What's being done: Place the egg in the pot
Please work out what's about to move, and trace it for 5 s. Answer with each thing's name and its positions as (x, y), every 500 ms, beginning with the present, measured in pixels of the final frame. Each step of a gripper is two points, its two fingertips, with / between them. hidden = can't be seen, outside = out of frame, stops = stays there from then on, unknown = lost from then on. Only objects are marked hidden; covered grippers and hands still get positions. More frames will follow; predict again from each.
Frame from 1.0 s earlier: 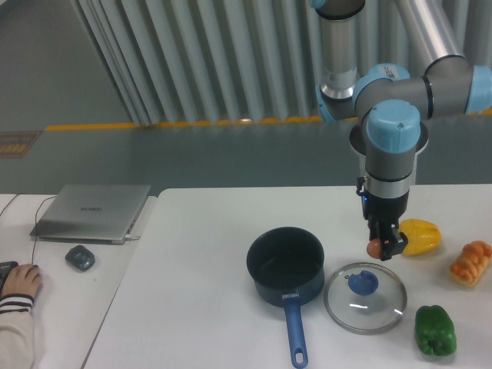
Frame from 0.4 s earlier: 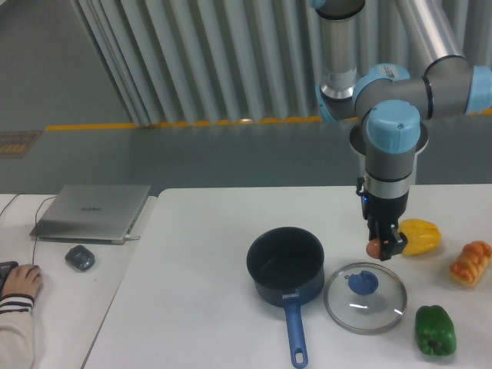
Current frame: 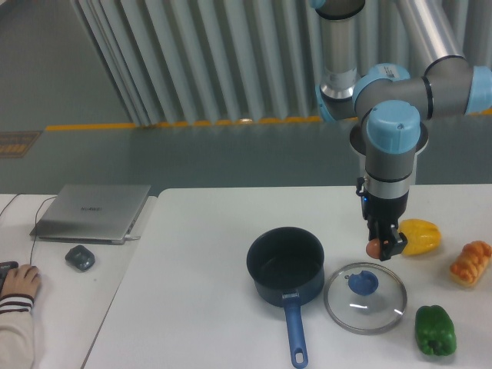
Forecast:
brown egg: (376, 248) (361, 250) (330, 251) (302, 249) (291, 252) (280, 255) (277, 257) (277, 260) stops
robot gripper: (385, 258)/(375, 244) (370, 259)/(361, 246) (338, 260)/(330, 247) (309, 257)/(302, 244) (298, 260)/(291, 247) (286, 262)/(280, 249) (282, 265)/(277, 252) (282, 268)/(277, 255) stops

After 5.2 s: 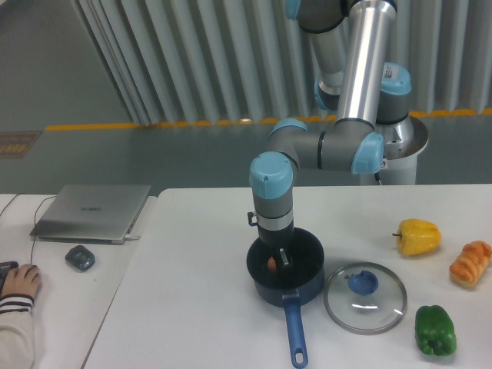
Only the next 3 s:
brown egg: (277, 264) (276, 266) (281, 273) (285, 280) (286, 282) (286, 285) (287, 286)
robot gripper: (281, 271)/(276, 258) (283, 273)/(274, 258) (283, 270)/(274, 254) (285, 268)/(276, 251) (292, 266)/(283, 249) (298, 263)/(289, 247) (302, 262)/(293, 246)

